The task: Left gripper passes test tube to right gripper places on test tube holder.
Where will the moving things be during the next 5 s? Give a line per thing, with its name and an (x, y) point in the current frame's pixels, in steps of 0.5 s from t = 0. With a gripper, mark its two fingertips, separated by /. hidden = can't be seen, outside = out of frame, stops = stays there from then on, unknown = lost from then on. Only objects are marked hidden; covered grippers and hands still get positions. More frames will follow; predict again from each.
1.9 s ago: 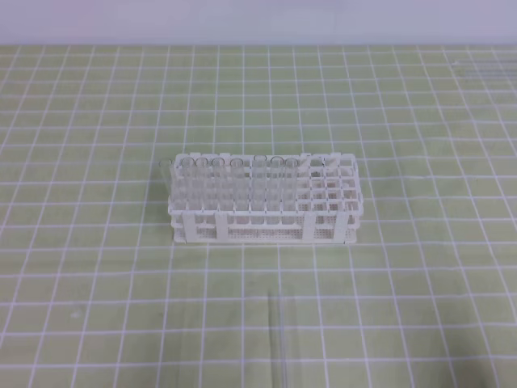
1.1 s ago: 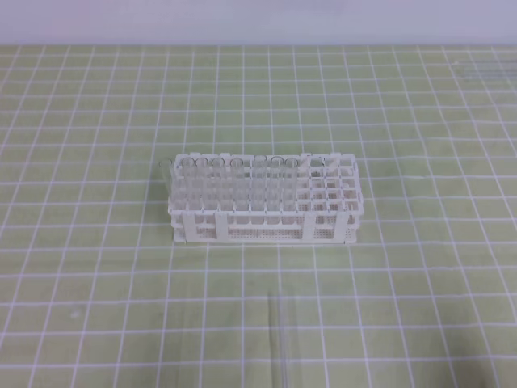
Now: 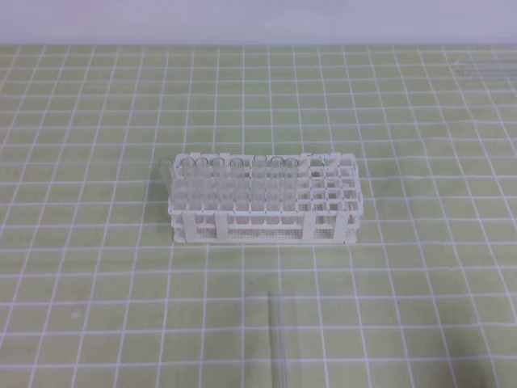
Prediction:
left gripper: outside outside outside outside (36, 339)/(29, 341) (145, 296)/(111, 294) (267, 356)/(221, 363) (296, 363)/(254, 352) (302, 386)/(252, 386) (308, 386)/(260, 386) (300, 386)/(263, 386)

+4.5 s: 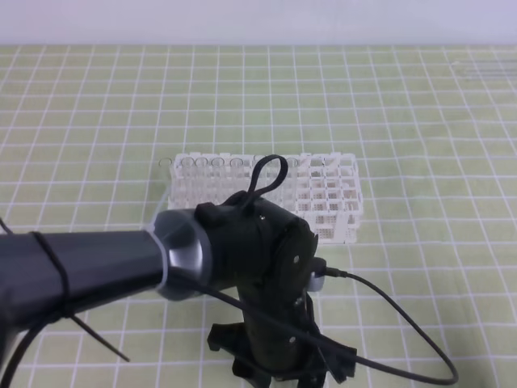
clear glass test tube: (277, 341) hidden hidden hidden (282, 268) (296, 276) (288, 302) (283, 305) (287, 305) (288, 302) (297, 305)
left gripper: (308, 386)/(260, 386) (300, 386)/(263, 386) (292, 386)/(265, 386) (281, 379)/(263, 377) (273, 315)/(257, 308) (263, 312)/(267, 322) (246, 333)/(262, 354) (240, 333)/(255, 355) (243, 331)/(258, 353) (248, 331)/(263, 353) (258, 337)/(273, 358)

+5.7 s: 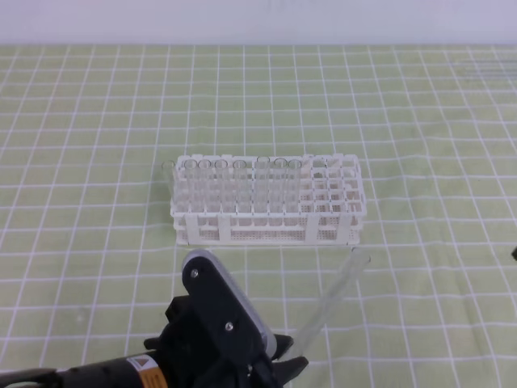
clear glass test tube: (327, 306) (363, 314) (393, 318) (402, 311) (409, 307) (420, 299) (432, 291) (437, 287) (442, 285) stops
left gripper: (292, 340)/(307, 361) (329, 350)/(345, 372) (361, 356)/(377, 379) (372, 346)/(387, 370) (378, 342)/(393, 366) (392, 336)/(408, 361) (406, 331)/(422, 355) (413, 329)/(429, 353) (417, 328)/(434, 353) (418, 327)/(436, 353) (402, 316)/(428, 352)
right gripper: (515, 311)/(512, 254) (487, 290)/(500, 236) (459, 274)/(486, 223) (439, 283)/(465, 233) (416, 301)/(436, 245) (418, 296)/(436, 245) (420, 290)/(436, 244) (423, 281)/(438, 242) (426, 271)/(440, 240) stops

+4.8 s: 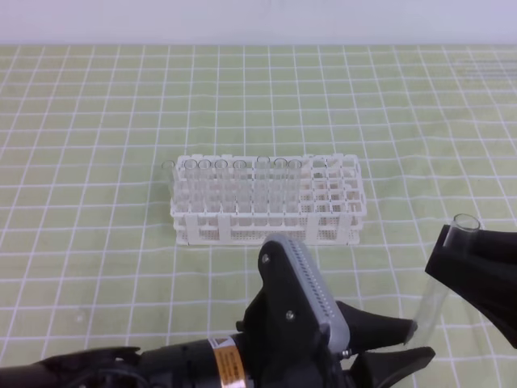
clear glass test tube: (442, 283) (437, 284) (437, 278) (438, 273) (441, 268) (443, 262) (445, 257) (455, 223) (466, 183) (415, 158) (360, 141)
left gripper: (416, 325)/(435, 352) (380, 303)/(418, 354) (314, 282)/(356, 330) (233, 264)/(255, 287) (196, 276)/(211, 293) (171, 296)/(184, 311) (146, 315)/(156, 329) (141, 320)/(150, 333) stops
right gripper: (427, 268)/(441, 237) (425, 271)/(440, 239) (429, 259)/(445, 230) (432, 254)/(448, 225) (434, 249)/(451, 220) (437, 243)/(454, 215) (439, 238)/(457, 210) (447, 201)/(467, 175) (456, 155)/(478, 131) (395, 124)/(417, 108) (353, 91)/(373, 91)

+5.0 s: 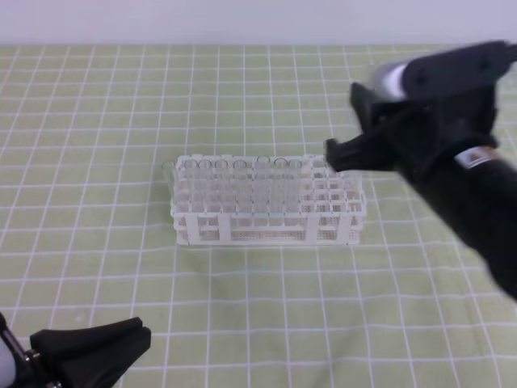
clear glass test tube: (360, 141) (342, 146) (324, 152) (309, 158) (309, 165) (308, 172) (310, 174) (314, 191) (314, 195) stops
left gripper: (141, 320)/(150, 333) (138, 320)/(148, 333) (135, 320)/(146, 333) (132, 320)/(143, 333) (128, 321)/(138, 333) stops
right gripper: (353, 91)/(373, 91) (333, 102)/(353, 99) (313, 114)/(333, 107) (296, 124)/(317, 116) (296, 131)/(317, 124) (296, 138)/(315, 131) (299, 139)/(318, 133) (295, 143)/(329, 134) (314, 109)/(340, 100) (371, 92)/(387, 83) (476, 115)/(484, 106)

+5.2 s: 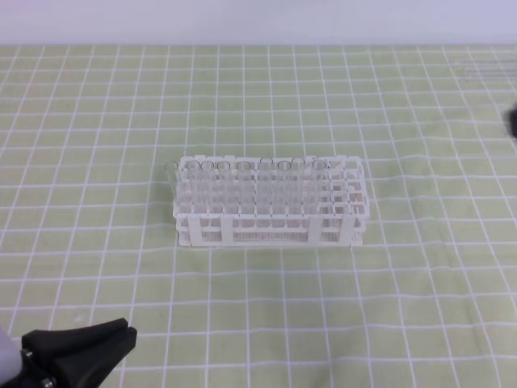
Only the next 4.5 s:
left gripper: (126, 321)/(136, 333) (126, 321)/(136, 333) (126, 321)/(136, 333) (125, 321)/(135, 333) (124, 321)/(133, 333) (99, 315)/(110, 327) outside outside outside outside

